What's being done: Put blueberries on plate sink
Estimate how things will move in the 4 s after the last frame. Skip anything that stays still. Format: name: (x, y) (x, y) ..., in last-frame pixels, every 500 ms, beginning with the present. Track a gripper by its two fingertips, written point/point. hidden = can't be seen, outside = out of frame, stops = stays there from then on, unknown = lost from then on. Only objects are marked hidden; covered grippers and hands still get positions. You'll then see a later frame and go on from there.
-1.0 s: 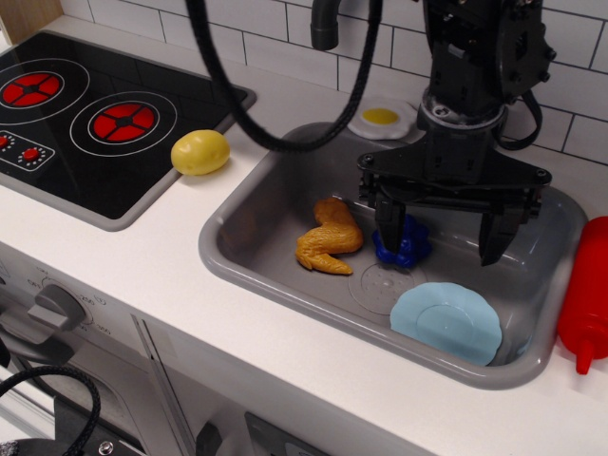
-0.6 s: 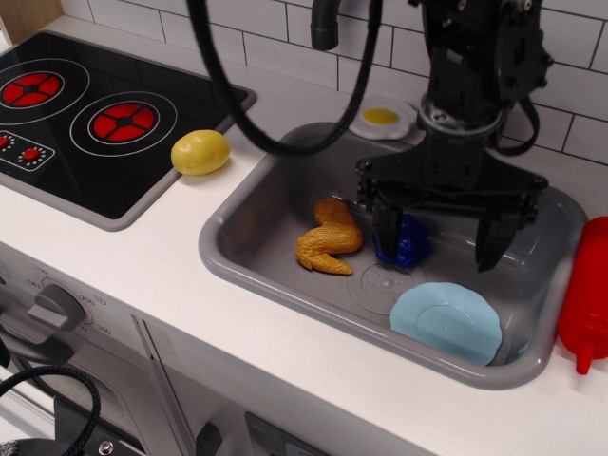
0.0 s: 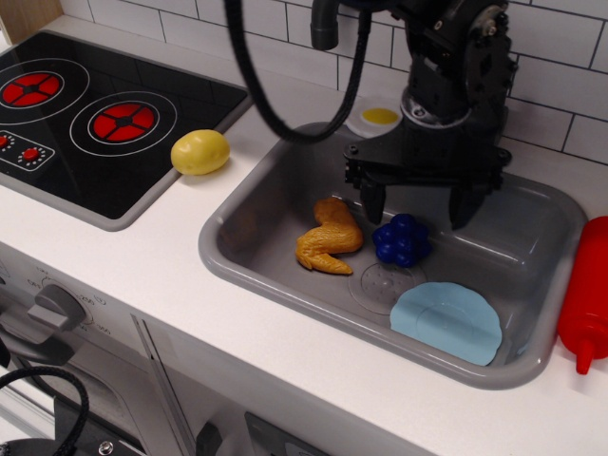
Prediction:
dark blue toy blueberries: (402, 240) (402, 240) (402, 240) (403, 241) (404, 241) (409, 226) (437, 272) (448, 305) (444, 321)
black robot gripper: (375, 224)/(456, 229) (375, 224)/(450, 231) (367, 224)/(439, 230) (368, 239)/(434, 245) (374, 244)/(433, 250) (380, 231)/(441, 234) (404, 277)/(471, 282) (414, 306)/(489, 314) (405, 305)/(496, 316)

